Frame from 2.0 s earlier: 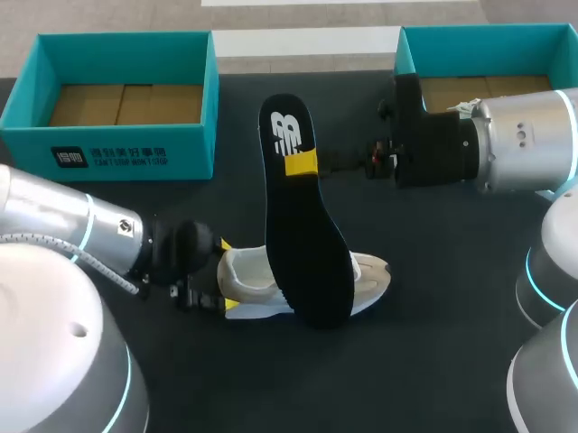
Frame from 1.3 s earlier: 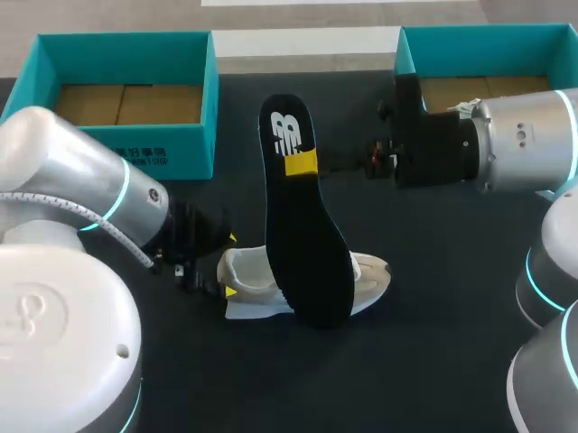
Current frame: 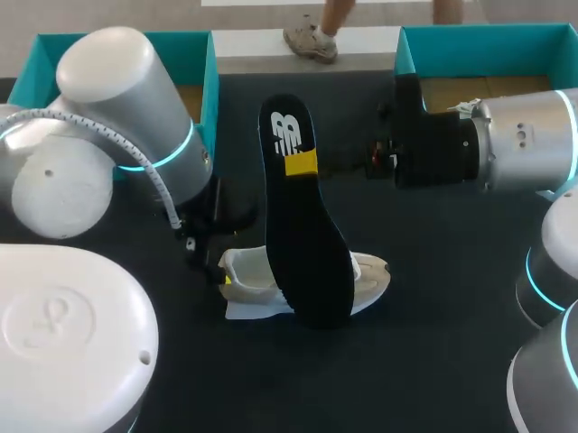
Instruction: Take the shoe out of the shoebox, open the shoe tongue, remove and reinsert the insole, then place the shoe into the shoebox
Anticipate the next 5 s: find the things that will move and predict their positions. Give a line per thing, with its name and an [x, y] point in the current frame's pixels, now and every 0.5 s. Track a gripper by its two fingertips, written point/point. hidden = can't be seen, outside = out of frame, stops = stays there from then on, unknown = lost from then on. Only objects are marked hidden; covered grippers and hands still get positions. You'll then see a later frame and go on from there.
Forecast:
white and beige sneaker: [303, 283] [303, 283] [303, 283] [303, 283] [303, 283] [295, 278] [282, 269] [270, 260] [268, 259] [275, 263] [279, 263]
robot's left gripper: [228, 240]/[225, 285] [242, 231]/[239, 275] [269, 226]/[270, 261] [291, 244]/[292, 268] [295, 262]/[295, 267] [292, 265]/[291, 267] [279, 255]/[278, 256] [273, 251]/[271, 251] [276, 252]/[274, 252] [286, 262]/[284, 261] [291, 261]/[289, 261]

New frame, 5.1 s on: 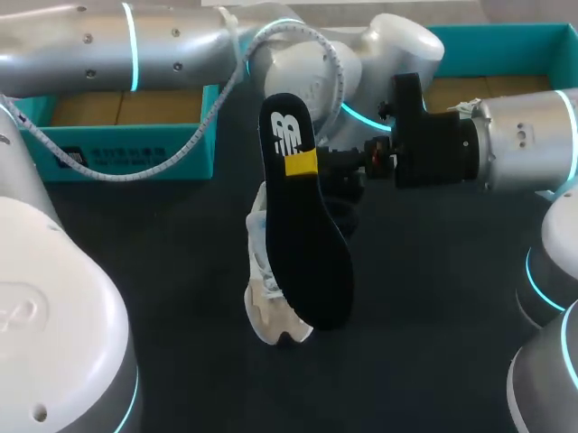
white and beige sneaker: [280, 263] [288, 267] [292, 272] [292, 278] stops
black and blue insole: [303, 216] [303, 216] [303, 216] [303, 216] [303, 216] [303, 216] [303, 216] [308, 210] [338, 180] [359, 166] [380, 152]
robot's left gripper: [293, 261]/[291, 261] [301, 265]/[300, 265] [303, 270]/[302, 269] [307, 276]/[301, 274] [334, 259]/[295, 254] [336, 229]/[287, 229] [325, 210]/[274, 218] [326, 207]/[275, 222] [319, 179]/[276, 204] [306, 162]/[275, 195] [299, 152]/[279, 189]
robot's right gripper: [285, 171]/[286, 171] [285, 171]/[286, 171] [285, 171]/[286, 171] [285, 171]/[286, 171] [285, 171]/[286, 171] [285, 171]/[286, 171] [285, 171]/[286, 171] [286, 168]/[287, 168] [330, 128]/[330, 129] [384, 101]/[384, 102] [386, 105]/[386, 106]

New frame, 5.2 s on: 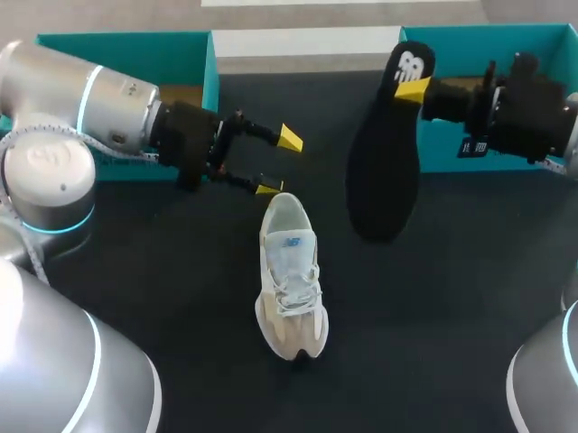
black and blue insole: [388, 147] [369, 150] [349, 153] [331, 153] [324, 149] [314, 147] [300, 147] [286, 146] [283, 145] [280, 145] [273, 150]
robot's left gripper: [299, 153]/[282, 190] [297, 147]/[285, 186] [302, 143]/[296, 183] [306, 145]/[304, 174] [317, 147]/[316, 163] [319, 154]/[319, 157] [302, 150]/[301, 153] [284, 150]/[284, 153] [281, 149]/[281, 152] [281, 149]/[281, 152] [278, 153]/[277, 157]
robot's right gripper: [397, 96]/[397, 97] [392, 93]/[392, 95] [361, 103]/[361, 105] [333, 108]/[333, 109] [317, 106]/[317, 107] [314, 107]/[314, 108] [323, 100]/[327, 134] [345, 105]/[348, 147] [355, 108]/[354, 148] stops

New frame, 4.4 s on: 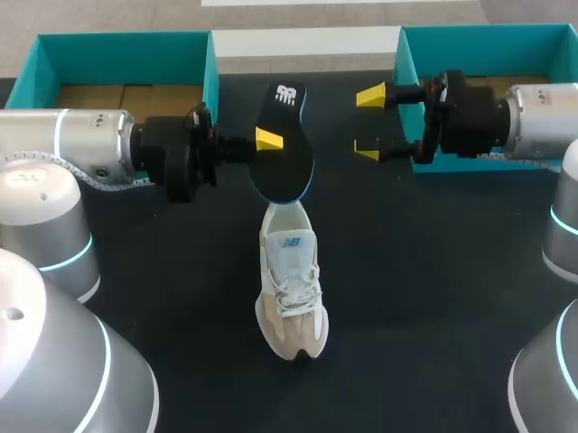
black and blue insole: [282, 144] [275, 149] [269, 152] [267, 148] [266, 145] [262, 154] [260, 164] [264, 174] [266, 174] stops
robot's left gripper: [281, 149]/[281, 152] [281, 153]/[281, 157] [268, 154]/[268, 158] [267, 151]/[267, 155] [266, 147]/[266, 150] [259, 130]/[258, 130] [259, 144]/[259, 142] [266, 150]/[266, 147] [264, 148]/[264, 146] [268, 145]/[268, 143] [268, 146]/[268, 143]
robot's right gripper: [355, 107]/[354, 148] [355, 107]/[354, 147] [355, 107]/[354, 147] [355, 108]/[354, 148] [355, 107]/[354, 148] [355, 107]/[354, 147] [355, 107]/[354, 147] [355, 107]/[354, 147] [346, 118]/[350, 153] [317, 116]/[338, 150] [310, 112]/[341, 145]

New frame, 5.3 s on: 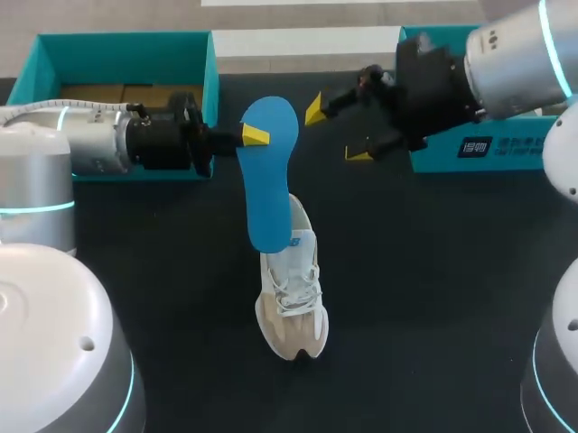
robot's right gripper: [307, 124]/[343, 155] [296, 140]/[344, 162] [295, 145]/[348, 161] [269, 152]/[327, 155] [236, 146]/[297, 145] [238, 144]/[299, 139] [235, 143]/[297, 138] [236, 143]/[298, 139] [228, 132]/[291, 134] [260, 131]/[322, 140] [277, 126]/[332, 142]

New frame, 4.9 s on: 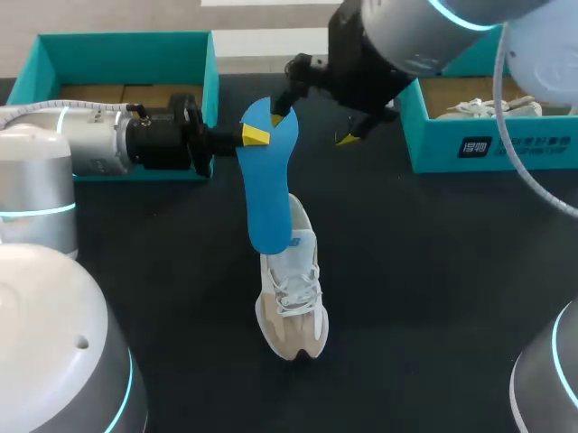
black and blue insole: [268, 171] [268, 171] [268, 171] [268, 171] [268, 171] [268, 168] [266, 145] [264, 118] [263, 109] [262, 113] [262, 115]
robot's left gripper: [268, 146]/[268, 143] [268, 146]/[268, 143] [268, 146]/[268, 143] [268, 146]/[268, 143] [268, 146]/[268, 143] [268, 146]/[268, 143] [263, 124]/[262, 123] [263, 113]/[263, 113] [262, 111]/[262, 113] [260, 115]/[260, 119] [262, 122]/[262, 125]
robot's right gripper: [275, 126]/[332, 141] [293, 124]/[345, 144] [326, 125]/[367, 145] [334, 141]/[358, 165] [341, 145]/[350, 172] stops

